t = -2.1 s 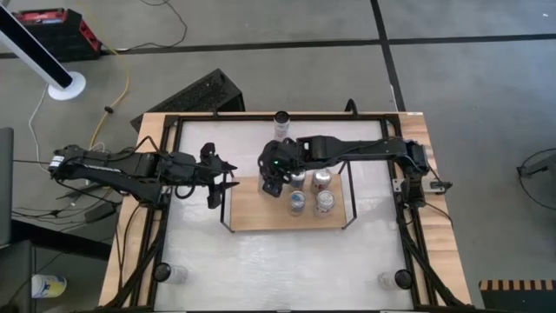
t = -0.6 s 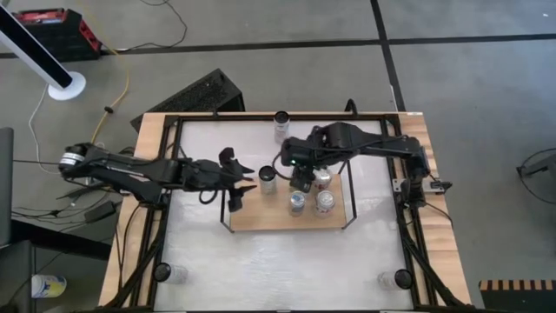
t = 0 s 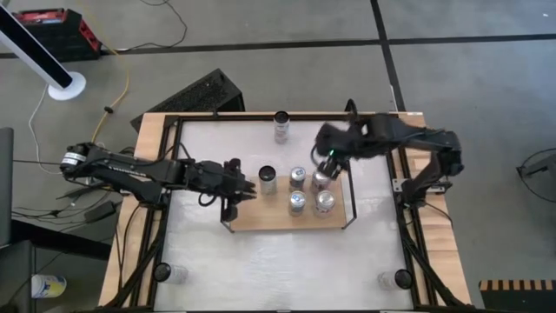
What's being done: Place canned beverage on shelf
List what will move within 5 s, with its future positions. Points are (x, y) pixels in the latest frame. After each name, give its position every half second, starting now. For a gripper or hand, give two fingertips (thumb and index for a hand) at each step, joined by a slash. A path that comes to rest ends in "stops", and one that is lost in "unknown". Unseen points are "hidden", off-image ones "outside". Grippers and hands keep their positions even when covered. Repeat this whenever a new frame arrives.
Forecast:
robot's left gripper: (257, 193)/(257, 196) (264, 194)/(264, 194) (262, 183)/(262, 183) (260, 175)/(260, 175) (259, 186)/(259, 186) (263, 188)/(263, 188) (264, 185)/(264, 185) (262, 180)/(262, 180) (255, 176)/(255, 176) (249, 163)/(249, 163) (254, 145)/(254, 145)
robot's right gripper: (329, 147)/(329, 146) (351, 139)/(351, 139) (351, 141)/(351, 141) (350, 141)/(350, 140) (349, 140)/(350, 140) (348, 141)/(348, 140) (348, 141)/(348, 140) (348, 141)/(348, 140) (348, 141)/(348, 140) (336, 152)/(336, 152) (329, 156)/(330, 156)

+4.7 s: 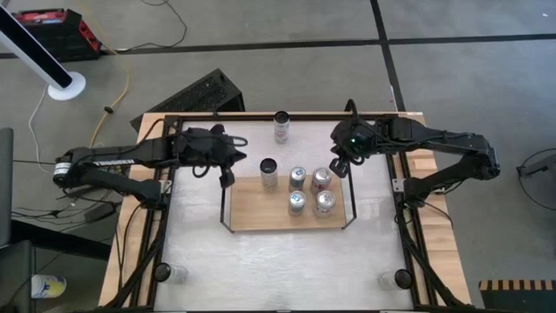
silver can with black lid: (281, 127) (281, 127) (281, 127) (281, 127) (281, 127) (281, 127) (280, 127) (279, 126) (277, 123) (260, 117) (241, 151)
human hand: outside outside outside outside (249, 295)/(242, 303) (252, 293)/(247, 306) (250, 295)/(247, 309) (252, 299)/(249, 311) (254, 304)/(251, 311) outside outside
robot's left gripper: (247, 155)/(247, 155) (257, 142)/(257, 142) (258, 129)/(258, 129) (271, 113)/(272, 114) (282, 93)/(291, 106) (280, 99)/(293, 113) (278, 106)/(291, 119) (278, 111)/(290, 125) (279, 110)/(287, 119) (258, 99)/(266, 111) (240, 132)/(247, 144)
robot's right gripper: (331, 151)/(331, 151) (328, 161)/(329, 160) (329, 174)/(329, 173) (327, 180)/(327, 179) (328, 180)/(328, 179) (328, 180)/(328, 180) (327, 180)/(328, 180) (327, 180)/(328, 179) (328, 180)/(328, 179) (328, 179)/(328, 179) (325, 184)/(325, 183)

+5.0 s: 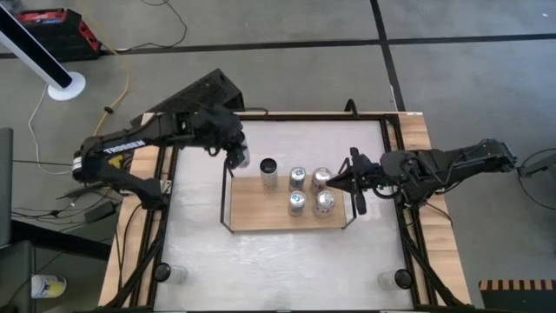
silver can with black lid: (241, 151) (243, 161) (245, 170) (246, 174) stops
robot's left gripper: (240, 132)/(247, 144) (244, 151)/(252, 162) (245, 159)/(254, 171) (245, 162)/(254, 173) (246, 164)/(255, 178) (249, 162)/(258, 177) (247, 153)/(256, 168) stops

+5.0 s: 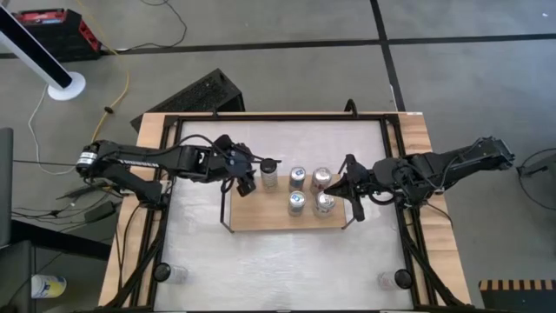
silver can with black lid: (171, 274) (171, 274) (171, 274) (171, 274) (171, 274) (171, 274) (170, 275) (169, 275) (186, 273) (242, 260) (262, 213)
robot's left gripper: (248, 154)/(256, 169) (252, 192)/(250, 213) (206, 248)/(201, 272) (172, 266)/(169, 289) (172, 269)/(168, 290) (168, 263)/(165, 284) (165, 265)/(163, 286) (165, 264)/(163, 284) (182, 262)/(179, 280) (244, 244)/(237, 260) (262, 198)/(257, 213)
robot's right gripper: (324, 193)/(324, 192) (324, 193)/(324, 193) (321, 193)/(321, 192) (302, 209)/(302, 208) (306, 223)/(305, 222) (306, 223)/(305, 222) (308, 230)/(308, 229) (309, 231)/(309, 230) (306, 222)/(305, 221) (306, 223)/(306, 222) (302, 243)/(302, 242)

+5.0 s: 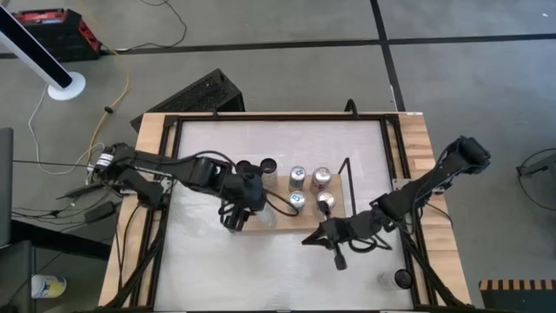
silver can with black lid: (262, 213) (260, 210) (258, 207) (255, 204) (256, 204) (258, 204) (265, 208) (271, 207) (268, 203) stops

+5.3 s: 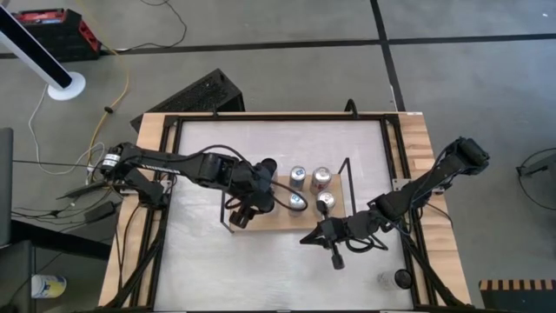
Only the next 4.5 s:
robot's left gripper: (272, 196)/(264, 211) (272, 196)/(264, 211) (272, 196)/(264, 211) (273, 192)/(264, 210) (274, 188)/(265, 208) (230, 187)/(227, 209) (227, 221)/(219, 245) (223, 251)/(211, 272) stops
robot's right gripper: (300, 244)/(300, 243) (300, 244)/(300, 242) (300, 244)/(300, 242) (300, 244)/(300, 242) (300, 244)/(300, 243) (319, 249)/(319, 248) (376, 284)/(376, 283) (398, 295)/(410, 289) (398, 291)/(419, 276) (393, 287)/(413, 274)

